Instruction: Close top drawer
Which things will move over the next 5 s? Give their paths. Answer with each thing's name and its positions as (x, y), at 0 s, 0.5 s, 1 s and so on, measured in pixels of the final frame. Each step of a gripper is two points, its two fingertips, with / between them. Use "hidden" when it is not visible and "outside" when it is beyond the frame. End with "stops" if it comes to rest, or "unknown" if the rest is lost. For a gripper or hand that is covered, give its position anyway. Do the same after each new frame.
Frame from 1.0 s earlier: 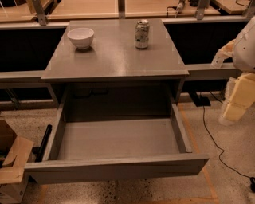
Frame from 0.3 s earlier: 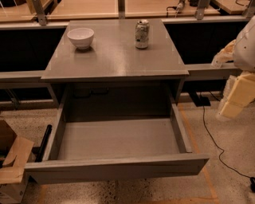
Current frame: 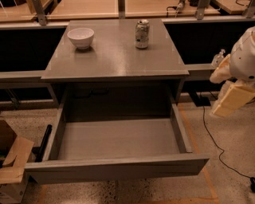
gray top drawer: (118, 132) (118, 132) (118, 132) (118, 132) (118, 132) (117, 129) (117, 120) (117, 117) (117, 107) (117, 105) (117, 99)
robot gripper with yellow fingers: (212, 79)/(214, 114) (205, 110)/(206, 122) (200, 127)/(202, 131) (198, 135)/(200, 140) (192, 161)/(194, 165) (188, 174)/(190, 177) (185, 168)/(187, 171) (183, 164)/(185, 167) (177, 154)/(180, 157) (170, 141)/(172, 144) (159, 120)/(161, 122)

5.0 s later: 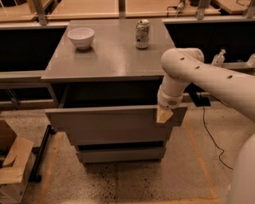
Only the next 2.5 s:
gray top drawer: (117, 99) (117, 94) (117, 94) (116, 92) stops
robot gripper with yellow fingers: (159, 120)/(161, 122) (153, 111)/(155, 113) (151, 109)/(154, 111) (150, 114)/(152, 116) (149, 112)/(151, 114) (148, 110)/(150, 112)

